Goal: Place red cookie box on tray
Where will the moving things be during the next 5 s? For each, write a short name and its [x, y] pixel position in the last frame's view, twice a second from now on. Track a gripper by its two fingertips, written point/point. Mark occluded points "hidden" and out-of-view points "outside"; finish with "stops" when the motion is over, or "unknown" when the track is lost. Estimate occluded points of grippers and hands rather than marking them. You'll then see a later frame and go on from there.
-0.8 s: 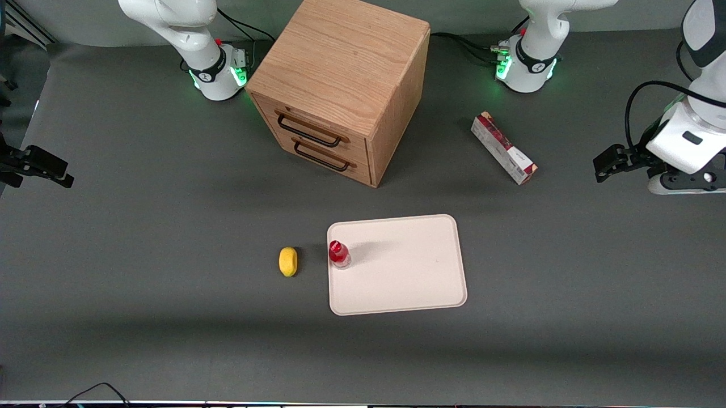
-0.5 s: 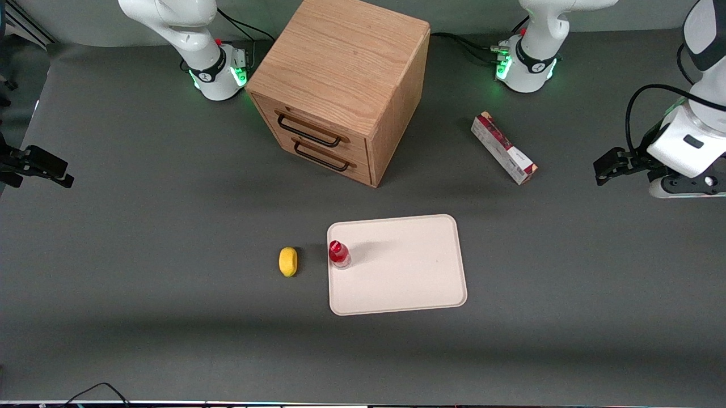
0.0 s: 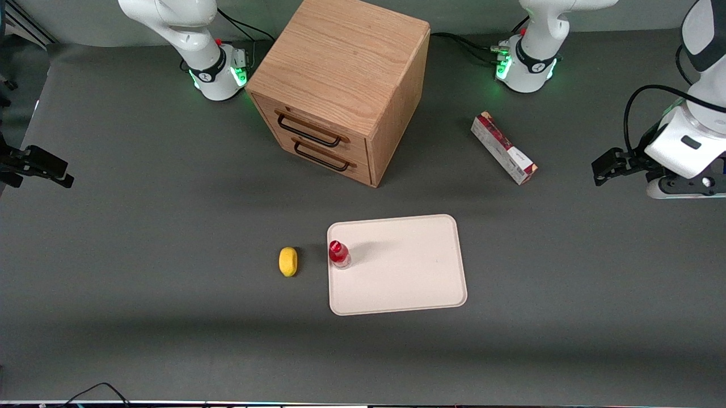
gripper: [599, 181]/[647, 179] [596, 179]/[643, 177] [590, 173]/[636, 170] [573, 163]/[615, 158] [568, 152]/[610, 147] [555, 148]/[592, 138] [524, 147]/[552, 135] [504, 153]/[528, 141] [482, 163]/[505, 152] [483, 161]/[506, 151] [492, 161]/[502, 157]

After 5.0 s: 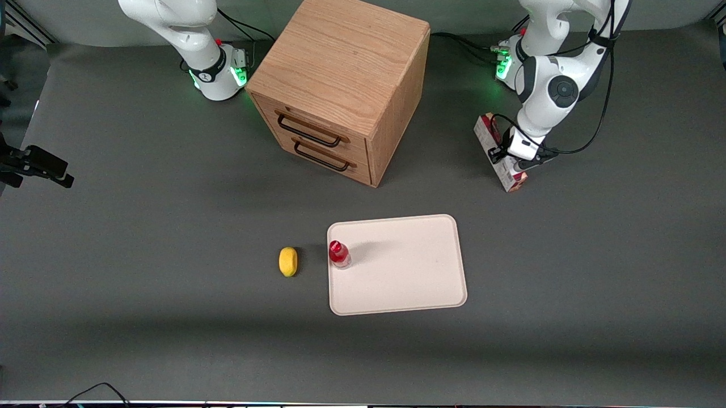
red cookie box: [500, 153] [502, 154] [538, 143] [561, 135] [515, 169] [466, 206] [449, 233] [442, 244] stops
gripper: [492, 161]/[502, 157] [496, 162]/[499, 161] [532, 154]/[537, 153] [556, 139]/[561, 138] [509, 179]/[514, 179] [459, 214]/[464, 213] [443, 242]/[448, 241] [437, 252]/[441, 252] [436, 253]/[443, 252] [426, 259]/[456, 254] [440, 252]/[475, 251]

